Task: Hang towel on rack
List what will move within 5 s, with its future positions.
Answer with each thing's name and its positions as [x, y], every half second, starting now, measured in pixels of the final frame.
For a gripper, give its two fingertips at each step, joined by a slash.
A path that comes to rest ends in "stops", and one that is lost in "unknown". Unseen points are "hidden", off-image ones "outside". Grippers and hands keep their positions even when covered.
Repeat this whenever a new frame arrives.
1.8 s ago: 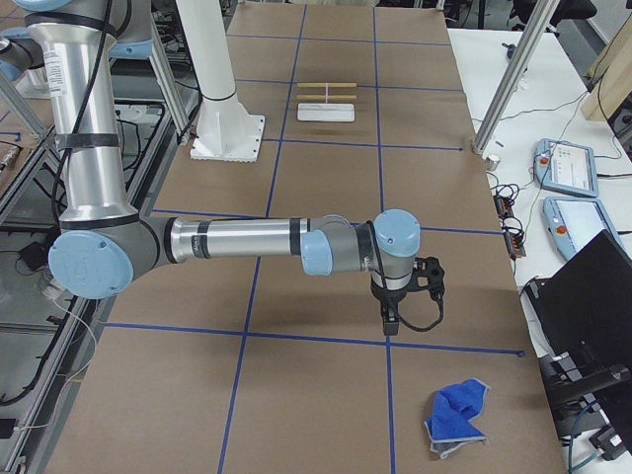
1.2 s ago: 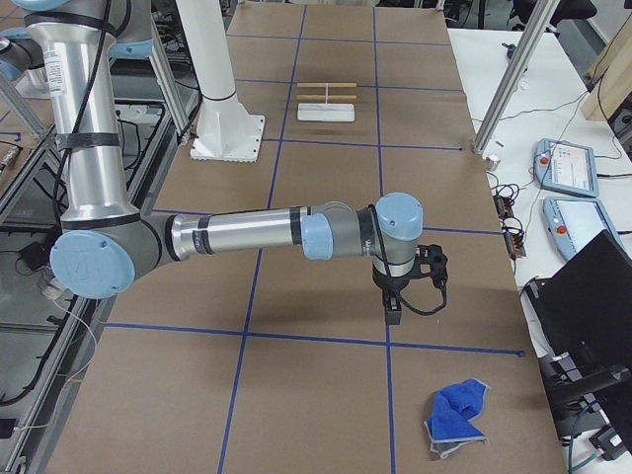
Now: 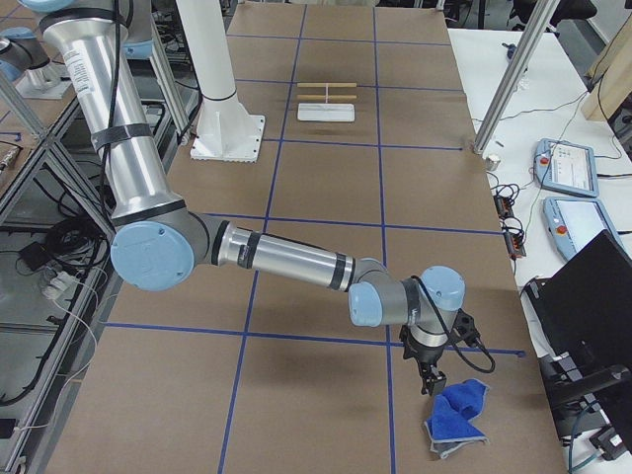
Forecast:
blue towel: [456, 417] [456, 417] [456, 417] [456, 417] [456, 417] [457, 416] [459, 414] [462, 400] [453, 345] [441, 281] [428, 218]
robot's left gripper: outside outside outside outside outside outside outside outside outside outside [398, 6]/[401, 9]
robot's right gripper: [407, 358]/[424, 390] [410, 381]/[431, 406] [421, 391]/[444, 408] [429, 392]/[453, 404] [427, 399]/[448, 409] [432, 407]/[439, 410] [441, 405]/[442, 406] [462, 394]/[463, 395] [463, 336]/[464, 337] [446, 266]/[447, 267] [425, 201]/[425, 201]

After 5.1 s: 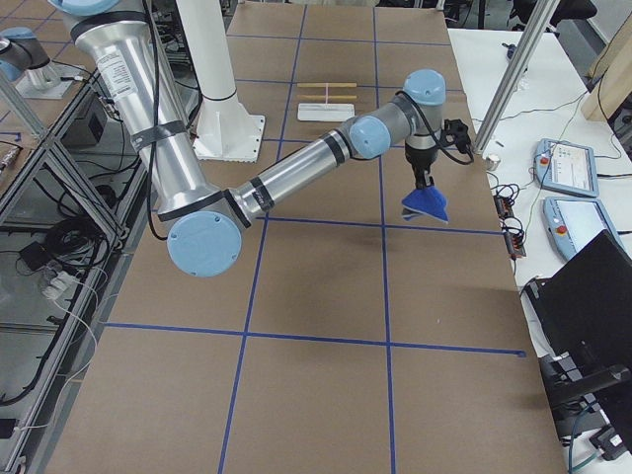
blue towel: [426, 203] [407, 165] [387, 126] [380, 98] [382, 82] [381, 70] [380, 65] [378, 62] [374, 64] [371, 65] [366, 80]
robot's left gripper: [399, 8]/[404, 11] [389, 29]/[399, 28] [375, 49]/[390, 45] [369, 69]/[384, 61] [364, 79]/[379, 67] [367, 80]/[381, 62] [366, 78]/[379, 59] [367, 76]/[379, 56] [368, 73]/[377, 57] [373, 64]/[373, 64] [373, 63]/[373, 63]
robot's right gripper: [417, 183]/[418, 184] [387, 126]/[387, 127] [374, 101]/[374, 102] [373, 82]/[373, 83] [376, 66]/[376, 67] [375, 54]/[375, 54] [374, 46]/[374, 47] [372, 43]/[372, 43] [369, 41]/[369, 42] [367, 41]/[367, 42] [363, 37]/[364, 55]

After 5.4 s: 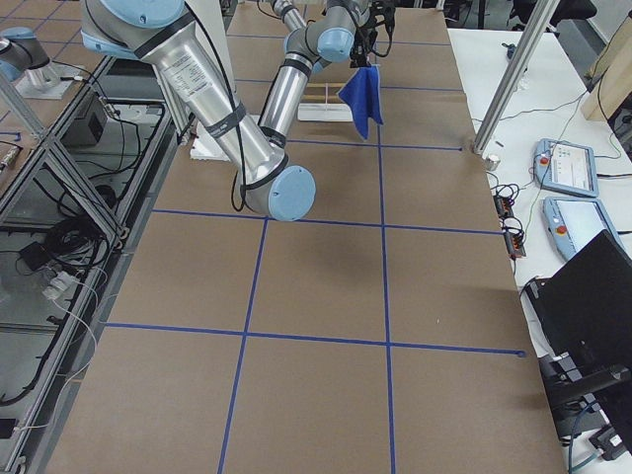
blue towel: [362, 99] [353, 99] [343, 100] [337, 100] [332, 101] [330, 100] [330, 101] [329, 103] [329, 104] hidden hidden
robot's left gripper: [366, 69]/[366, 69] [354, 69]/[354, 69] [342, 67]/[342, 67] [331, 60]/[331, 60] [329, 57]/[329, 56] [328, 55]/[328, 55] [327, 59]/[328, 55] [327, 61]/[331, 44] [348, 44]/[351, 26] [376, 32]/[378, 20] [392, 18]/[393, 16]
robot's right gripper: [362, 38]/[364, 65] [363, 43]/[364, 70] [367, 49]/[367, 76] [373, 61]/[372, 88] [381, 72]/[380, 99] [384, 76]/[384, 103] [385, 78]/[383, 105] [384, 77]/[383, 104] [386, 79]/[385, 106] [398, 87]/[396, 114] [410, 104]/[409, 132]

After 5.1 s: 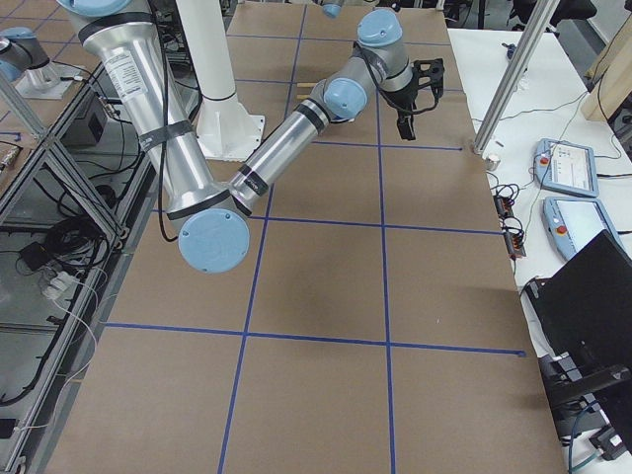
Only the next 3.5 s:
robot's left gripper: [395, 14]/[396, 14] outside/[403, 9] outside/[398, 4] outside/[374, 4] outside/[367, 3] stops
robot's right gripper: [412, 110]/[412, 138] [410, 154]/[410, 181] [403, 197]/[407, 225] [387, 237]/[394, 266] [378, 243]/[389, 272] [373, 239]/[384, 268] [372, 239]/[383, 268] [373, 245]/[383, 275]

